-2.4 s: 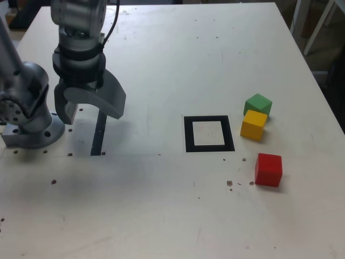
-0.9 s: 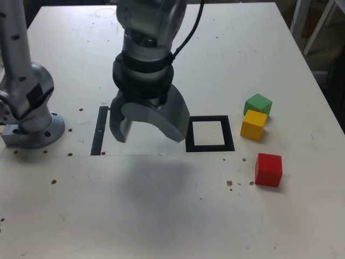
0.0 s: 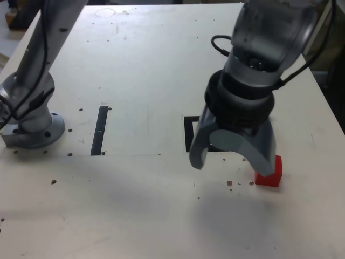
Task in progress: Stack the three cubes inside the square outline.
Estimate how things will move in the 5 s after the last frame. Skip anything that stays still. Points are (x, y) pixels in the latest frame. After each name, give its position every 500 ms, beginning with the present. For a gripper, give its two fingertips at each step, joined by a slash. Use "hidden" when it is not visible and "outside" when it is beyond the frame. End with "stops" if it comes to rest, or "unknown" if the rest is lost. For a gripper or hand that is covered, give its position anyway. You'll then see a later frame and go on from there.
red cube: (268, 170) (268, 170) (268, 170) (267, 170) (265, 170) (242, 141) (216, 113) (204, 106) (206, 115) (206, 124) (204, 126)
gripper: (254, 176)/(199, 157) (295, 181)/(236, 164) (289, 197)/(238, 180) (265, 187)/(246, 181) (265, 184)/(250, 179) (253, 167)/(237, 163) (221, 122)/(206, 120) (203, 121)/(189, 120) (208, 129)/(194, 128) (208, 138)/(195, 136) (232, 141)/(191, 136)

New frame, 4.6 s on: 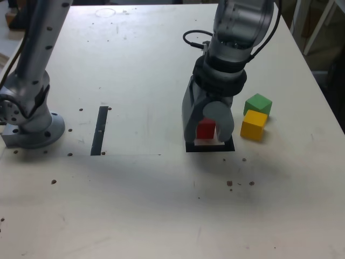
yellow cube: (254, 125) (254, 125) (254, 125) (254, 125) (254, 125) (254, 125) (253, 126) (250, 126) (243, 108) (216, 97) (210, 106)
gripper: (207, 138)/(194, 137) (234, 141)/(190, 135) (230, 130)/(186, 125) (241, 106)/(194, 98) (276, 123)/(228, 109) (273, 142)/(234, 128) (250, 140)/(237, 135) (249, 139)/(236, 134) (245, 125)/(231, 120) (221, 111)/(207, 109) (214, 119)/(200, 118)

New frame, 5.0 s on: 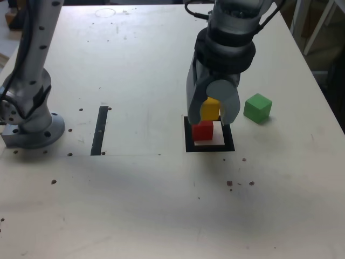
yellow cube: (210, 106) (206, 111) stops
green cube: (258, 108) (258, 108) (258, 108) (258, 108) (258, 108) (258, 108) (258, 108) (259, 108) (258, 108) (257, 89) (235, 75)
gripper: (214, 119)/(200, 118) (223, 126)/(195, 123) (240, 124)/(192, 120) (242, 87)/(192, 80) (277, 87)/(232, 69) (286, 112)/(247, 89) (280, 125)/(246, 103) (260, 115)/(249, 108) (260, 115)/(249, 108) (260, 101)/(248, 96) (242, 77)/(228, 75)

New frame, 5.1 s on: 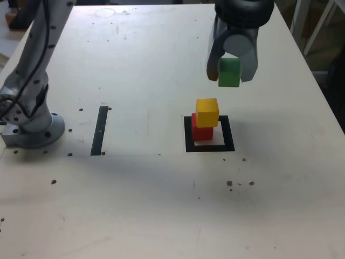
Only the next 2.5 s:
green cube: (229, 72) (212, 80) (208, 87) (211, 98) stops
gripper: (234, 78)/(220, 76) (216, 86)/(202, 85) (212, 92)/(197, 91) (246, 93)/(196, 88) (243, 92)/(194, 86) (204, 78)/(153, 71)

